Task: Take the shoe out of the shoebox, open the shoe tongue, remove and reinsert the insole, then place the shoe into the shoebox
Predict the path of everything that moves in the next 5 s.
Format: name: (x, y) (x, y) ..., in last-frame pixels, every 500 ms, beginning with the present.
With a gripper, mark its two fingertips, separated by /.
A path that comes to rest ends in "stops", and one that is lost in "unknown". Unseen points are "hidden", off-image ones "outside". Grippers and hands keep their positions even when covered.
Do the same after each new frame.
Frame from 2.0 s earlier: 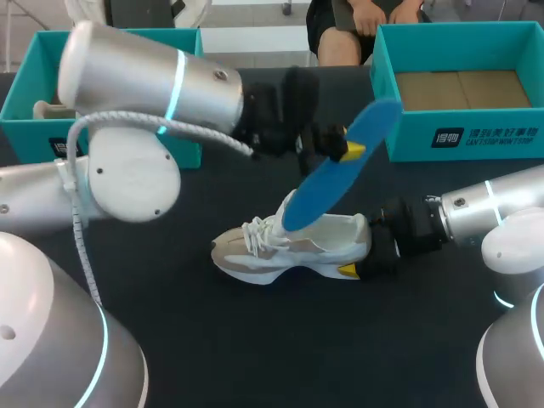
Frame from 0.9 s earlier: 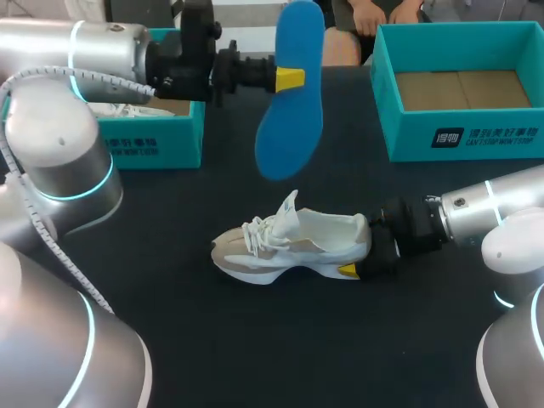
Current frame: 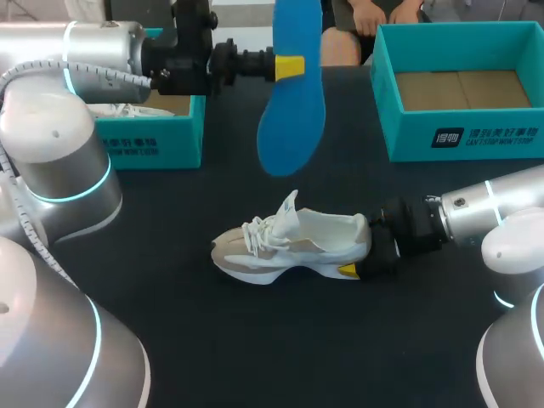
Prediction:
blue and black insole: (293, 84) (307, 69) (317, 81) (327, 115) (326, 126) stops
robot's left gripper: (303, 67)/(303, 68) (313, 36)/(313, 35) (327, 43)/(327, 42) (338, 75)/(338, 74) (333, 83)/(333, 82) stops

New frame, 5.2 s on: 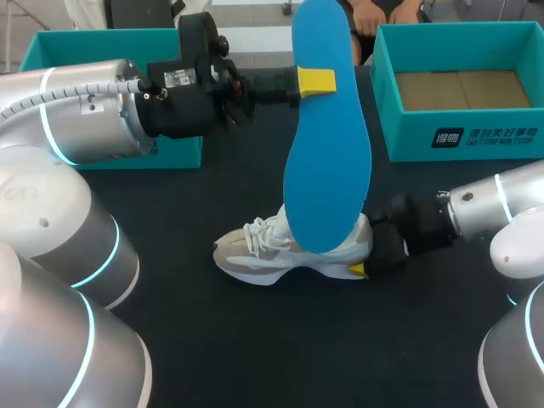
robot's right gripper: (348, 273)/(347, 237) (354, 267)/(355, 231) (357, 256)/(361, 219) (349, 247)/(354, 208) (347, 248)/(352, 208) (340, 244)/(342, 206) (333, 253)/(338, 215) (321, 241)/(325, 204) (313, 245)/(315, 218) (312, 240)/(313, 237) (319, 234)/(319, 233)

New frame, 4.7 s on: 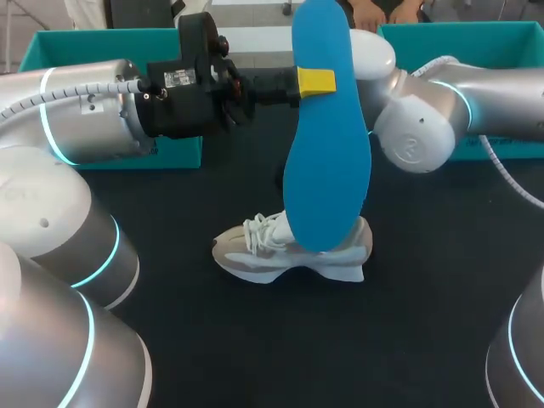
white and beige sneaker: (294, 245) (296, 236) (298, 228) (295, 225) (290, 230) (290, 240) stops
robot's right gripper: (313, 238)/(313, 237) (322, 235)/(322, 234) (323, 237)/(324, 236) (314, 239)/(315, 240) (308, 249)/(309, 249) (310, 260)/(311, 260) (295, 255)/(318, 259) (294, 247)/(334, 256) (294, 238)/(333, 251) (314, 215)/(345, 233) (325, 189)/(341, 213)

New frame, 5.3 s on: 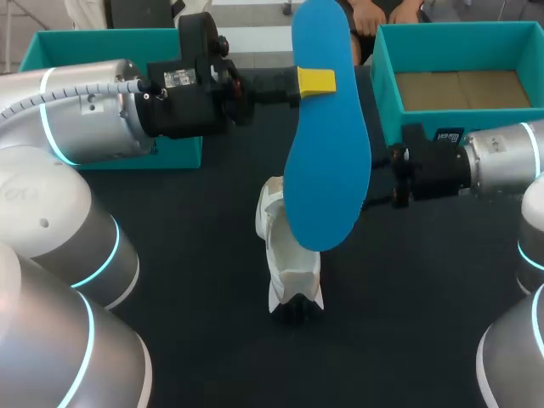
blue and black insole: (326, 127) (326, 127) (326, 128) (321, 124) (297, 107) (289, 104) (282, 116) (275, 129) (268, 146) (259, 169) (259, 187)
robot's left gripper: (334, 86)/(334, 85) (334, 86)/(334, 85) (334, 86)/(334, 85) (333, 97)/(333, 96) (304, 92)/(303, 94) (295, 105)/(294, 108) (285, 123)/(284, 126) (282, 123)/(282, 126) (270, 153)/(271, 156) (264, 188)/(265, 190) (262, 199)/(262, 201)
robot's right gripper: (329, 178)/(336, 205) (331, 166)/(337, 195) stops

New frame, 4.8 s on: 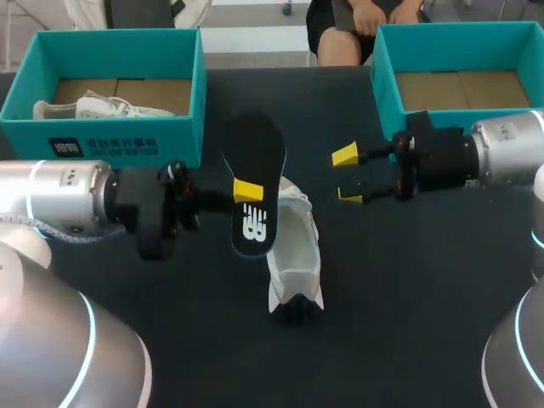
blue and black insole: (254, 183) (265, 193) (276, 203) (296, 204) (295, 203) (295, 200) (294, 197) (296, 199) (299, 204) (297, 210) (296, 211)
robot's left gripper: (262, 199)/(262, 201) (265, 210)/(265, 211) (284, 221)/(284, 222) (304, 224)/(304, 225) (303, 223)/(303, 224) (300, 218)/(300, 219) (303, 215)/(303, 216) (297, 207)/(295, 220) (270, 177)/(263, 212) (282, 165)/(257, 199) (291, 161)/(256, 193)
robot's right gripper: (332, 167)/(338, 196) (332, 165)/(337, 194) (311, 159)/(313, 189) (293, 173)/(293, 185) (293, 177)/(293, 184) (290, 177)/(290, 184) (289, 177)/(289, 182) (289, 181)/(289, 182) (293, 187)/(293, 189) (292, 195)/(291, 196) (290, 195)/(290, 196)

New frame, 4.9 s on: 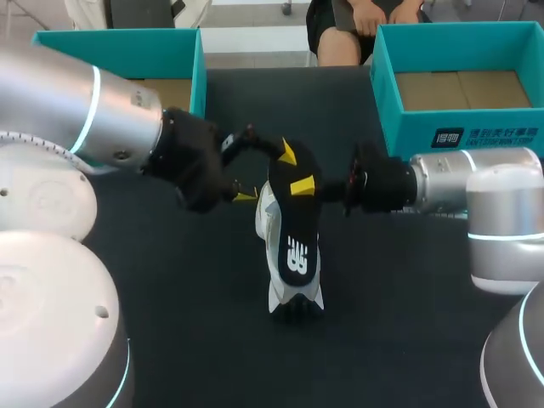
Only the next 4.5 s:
blue and black insole: (296, 212) (294, 209) (292, 208) (293, 207) (295, 205) (296, 204) (300, 204) (304, 205) (305, 202) (305, 197)
robot's left gripper: (291, 164)/(257, 195) (301, 152)/(260, 182) (308, 153)/(259, 179) (310, 154)/(258, 170) (313, 155)/(259, 163) (319, 158)/(265, 161) (332, 158)/(278, 161) (329, 139)/(275, 152) (294, 138)/(242, 158) (292, 147)/(246, 173)
robot's right gripper: (290, 196)/(290, 197) (290, 193)/(289, 194) (287, 193)/(287, 194) (287, 192)/(287, 193) (289, 189)/(289, 190) (290, 189)/(290, 190) (290, 190)/(289, 191) (295, 188)/(295, 190) (301, 187)/(300, 189) (299, 180)/(298, 181)

